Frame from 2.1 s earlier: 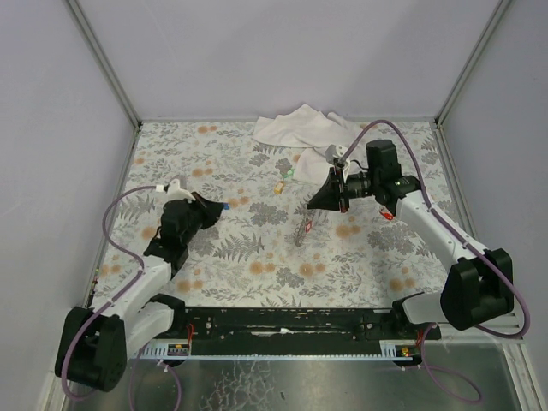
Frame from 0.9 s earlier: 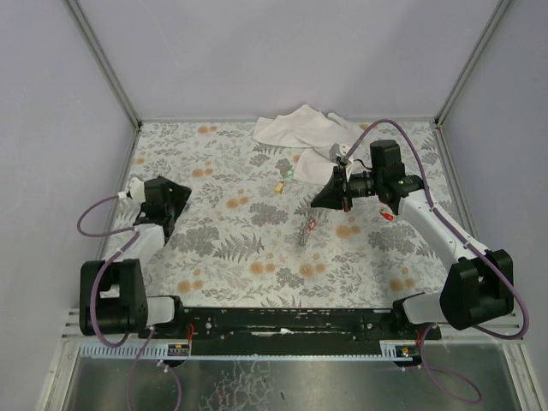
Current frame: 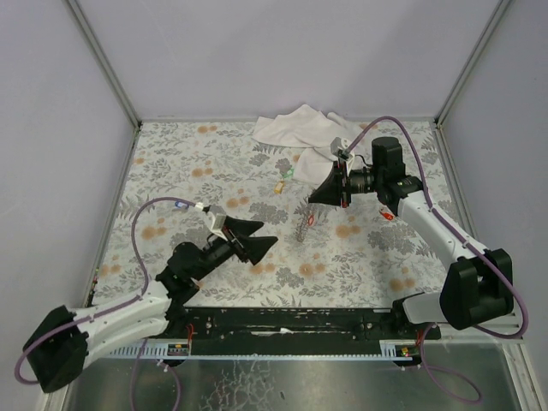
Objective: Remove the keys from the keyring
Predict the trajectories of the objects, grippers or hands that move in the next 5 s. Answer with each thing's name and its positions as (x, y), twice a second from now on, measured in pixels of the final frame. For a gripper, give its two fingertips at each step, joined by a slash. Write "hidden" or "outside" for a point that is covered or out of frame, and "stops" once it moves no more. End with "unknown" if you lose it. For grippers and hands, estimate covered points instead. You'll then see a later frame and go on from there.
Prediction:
key with red tag: (311, 220) (310, 219) (310, 218) (308, 219) (306, 221) (306, 220) (306, 220) (300, 219) (294, 216) stops
robot's left gripper: (265, 224)/(278, 237) (278, 218)/(298, 230) (290, 216)/(311, 223) (291, 219)/(303, 222) (290, 218)/(302, 222) (298, 218)/(303, 220) (301, 219)/(304, 221) (298, 220)/(301, 221) (292, 219)/(294, 219) (288, 218)/(290, 219) (293, 221)/(296, 222)
robot's right gripper: (309, 199)/(309, 199) (308, 199)/(308, 199) (308, 198)/(308, 198) (308, 198)/(308, 198) (307, 199)/(307, 199) (307, 199)/(307, 199) (307, 199)/(307, 199) (306, 203)/(306, 195) (307, 208)/(307, 194) (298, 230)/(295, 209) (295, 234)/(292, 215)

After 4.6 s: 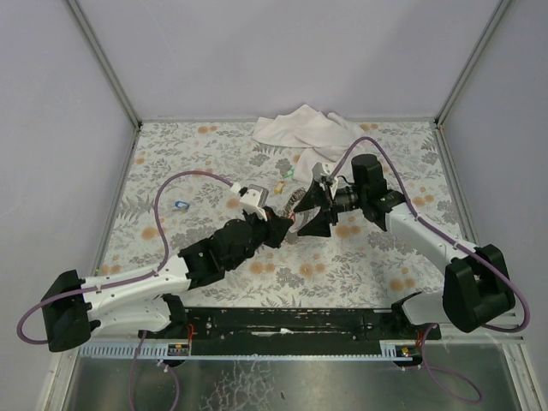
large metal keyring: (297, 215) (298, 215) (300, 214) (300, 215) (296, 218) (294, 219) (292, 223) (287, 224) (289, 234) (293, 236) (293, 230)
robot's left gripper: (289, 219)/(292, 219) (294, 221)/(296, 222) (297, 218)/(299, 219) (292, 218)/(295, 219) (290, 221)/(292, 222) (287, 220)/(290, 221) (288, 227)/(290, 228) (277, 230)/(288, 236) (270, 229)/(283, 243) (275, 229)/(284, 238) (288, 217)/(296, 223)
robot's right gripper: (297, 233)/(293, 211) (295, 233)/(291, 214) (293, 227)/(292, 220) (293, 224)/(293, 222) (294, 220)/(294, 220) stops

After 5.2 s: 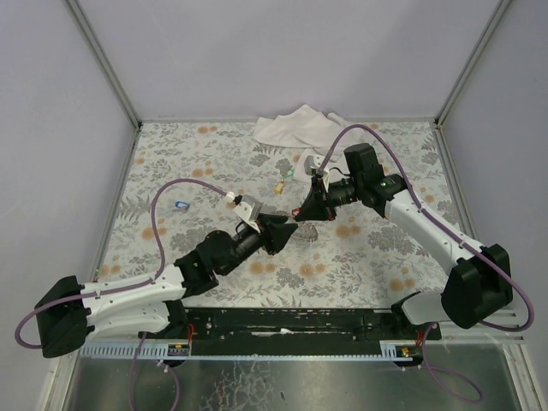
large metal keyring: (292, 227) (297, 232) (301, 232) (304, 234) (305, 242) (309, 245) (309, 244) (309, 244) (308, 243) (304, 241) (300, 241)
key with red tag: (295, 212) (296, 211) (303, 210) (308, 211) (311, 217) (310, 220) (309, 222) stops
robot's left gripper: (289, 218)/(297, 224) (289, 217)/(297, 222) (274, 215)/(284, 224) (279, 221)/(287, 231) (296, 221)/(301, 230) (302, 222)/(305, 229) (304, 225)/(307, 230) (306, 226)/(307, 228) (306, 221)/(307, 222) (304, 221)/(305, 222) (302, 224)/(303, 227)
robot's right gripper: (295, 218)/(295, 217) (296, 218)/(296, 218) (302, 210)/(302, 210) (314, 215)/(314, 215) (315, 217)/(315, 217) (313, 219)/(313, 219) (312, 222)/(311, 221) stops

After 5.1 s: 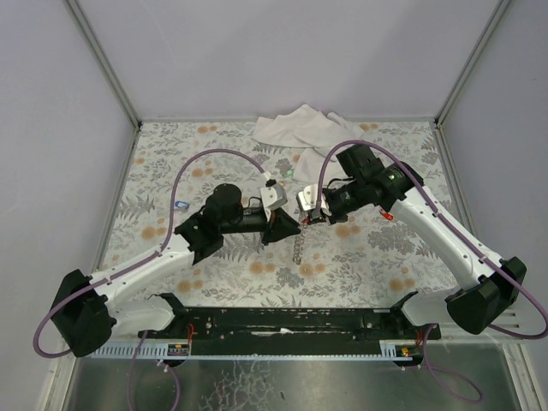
large metal keyring: (300, 241) (302, 248) (301, 246) (300, 245) (299, 244) (297, 242) (296, 245) (296, 248) (296, 251) (298, 250) (301, 249)
robot's left gripper: (300, 225)/(301, 230) (284, 224)/(289, 234) (292, 222)/(295, 228) (298, 225)/(299, 228) (298, 222)/(299, 223) (301, 223)/(301, 224) (289, 224)/(293, 234) (283, 222)/(289, 235) (292, 224)/(295, 233) (296, 227)/(299, 235) (300, 231)/(301, 236)

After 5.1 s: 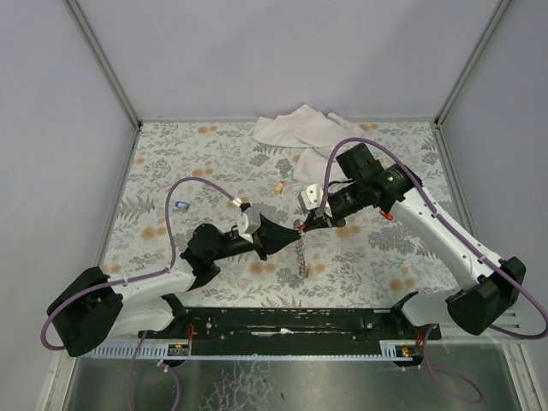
robot's left gripper: (301, 232)/(301, 234) (301, 228)/(301, 229) (300, 228)/(300, 229) (290, 231)/(293, 240) (282, 224)/(287, 237) (296, 228)/(298, 236) (300, 233)/(300, 238) (298, 232)/(299, 235) (300, 231)/(300, 232) (298, 230)/(298, 231) (297, 228)/(298, 229)

